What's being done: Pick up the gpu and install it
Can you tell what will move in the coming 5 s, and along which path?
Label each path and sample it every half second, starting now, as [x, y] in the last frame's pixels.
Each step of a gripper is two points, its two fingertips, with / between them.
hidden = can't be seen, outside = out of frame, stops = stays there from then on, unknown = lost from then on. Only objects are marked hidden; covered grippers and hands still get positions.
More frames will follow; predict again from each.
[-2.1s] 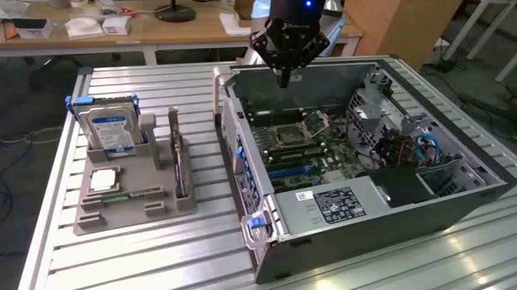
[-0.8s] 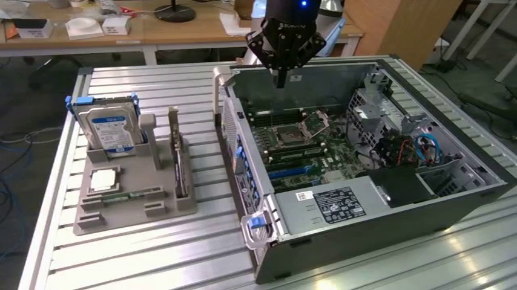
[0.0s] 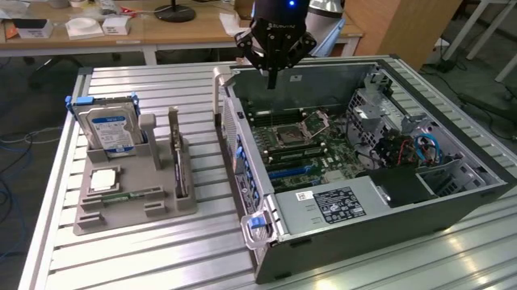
gripper: [269, 88]/[269, 88] [261, 89]/[261, 89] [251, 90]/[251, 90] [241, 90]/[241, 90] [230, 91]/[230, 91] [218, 92]/[218, 92] [205, 94]/[204, 94] [191, 95]/[191, 95] [177, 96]/[176, 96] [164, 97]/[163, 97] [157, 98]/[156, 98]

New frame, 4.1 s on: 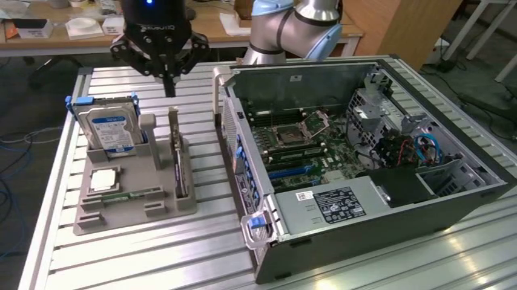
gripper: [174, 97]/[174, 97] [161, 98]/[161, 98] [157, 98]/[156, 98] [157, 98]/[156, 98] [157, 98]/[156, 98] [163, 98]/[150, 99] [168, 97]/[144, 99] [172, 98]/[139, 101] [172, 102]/[139, 105] [172, 106]/[141, 110] [173, 111]/[142, 115]

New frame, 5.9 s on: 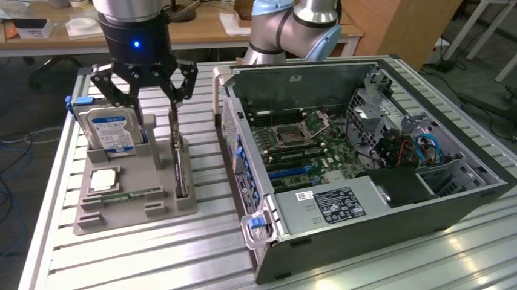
gripper: [174, 120]/[144, 124] [175, 127]/[145, 130] [177, 133]/[147, 138] [183, 137]/[153, 141] [186, 140]/[157, 144] [187, 144]/[158, 148] [187, 148]/[159, 152] [188, 152]/[160, 156] [188, 155]/[161, 159] [189, 158]/[162, 162] [189, 161]/[163, 165]

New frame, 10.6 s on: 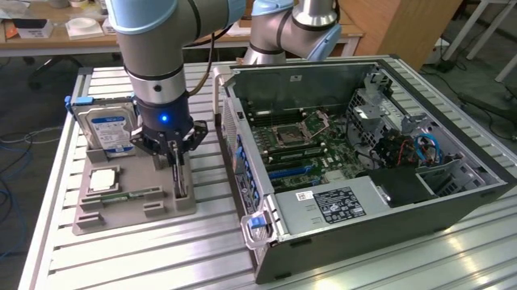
graphics card: [177, 159] [177, 159] [177, 159] [177, 159] [176, 157] [175, 154] [174, 151] [174, 147] [173, 143] [172, 139] [172, 135]
gripper: [181, 164]/[173, 165] [181, 164]/[173, 165] [181, 164]/[173, 165] [181, 163]/[173, 164] [181, 161]/[172, 162] [181, 159]/[172, 160] [180, 155]/[171, 156] [179, 150]/[170, 151] [178, 145]/[169, 147] [178, 141]/[168, 142] [177, 137]/[167, 138]

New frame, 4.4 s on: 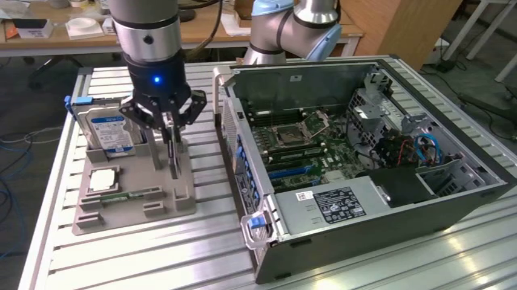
graphics card: [172, 139] [172, 136] [171, 132] [170, 126] [169, 119] [167, 111] [166, 104] [165, 97] [164, 89] [163, 82] [161, 73]
gripper: [178, 142]/[168, 143] [177, 138]/[168, 139] [177, 134]/[167, 135] [176, 128]/[166, 130] [174, 121]/[164, 122] [173, 113]/[163, 114] [172, 106]/[161, 107] [171, 100]/[160, 101] [170, 93]/[159, 94] [169, 84]/[157, 85] [168, 75]/[156, 76]

